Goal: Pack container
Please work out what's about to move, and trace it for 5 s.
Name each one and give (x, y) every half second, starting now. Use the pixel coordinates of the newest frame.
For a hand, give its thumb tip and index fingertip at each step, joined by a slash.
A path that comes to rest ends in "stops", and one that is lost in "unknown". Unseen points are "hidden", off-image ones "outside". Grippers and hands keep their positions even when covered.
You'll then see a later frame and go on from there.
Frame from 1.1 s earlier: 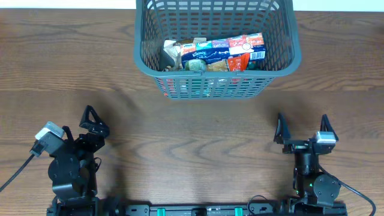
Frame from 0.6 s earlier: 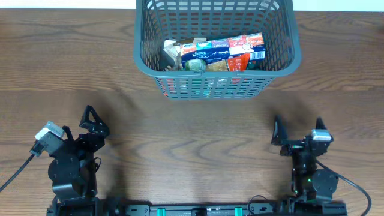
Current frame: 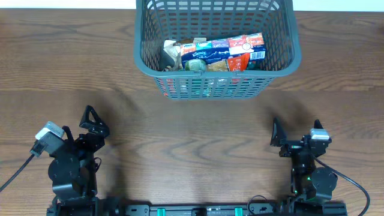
human hand: outside outside outside outside outside outside outside outside outside (125, 164)/(102, 184) (114, 151)/(96, 174)

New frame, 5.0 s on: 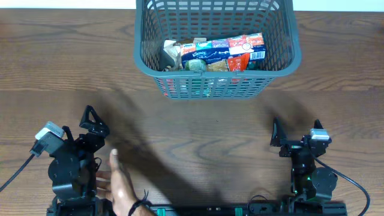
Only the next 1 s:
human hand: (114, 151)/(96, 174) (119, 147)/(99, 169) (123, 144)/(102, 165)

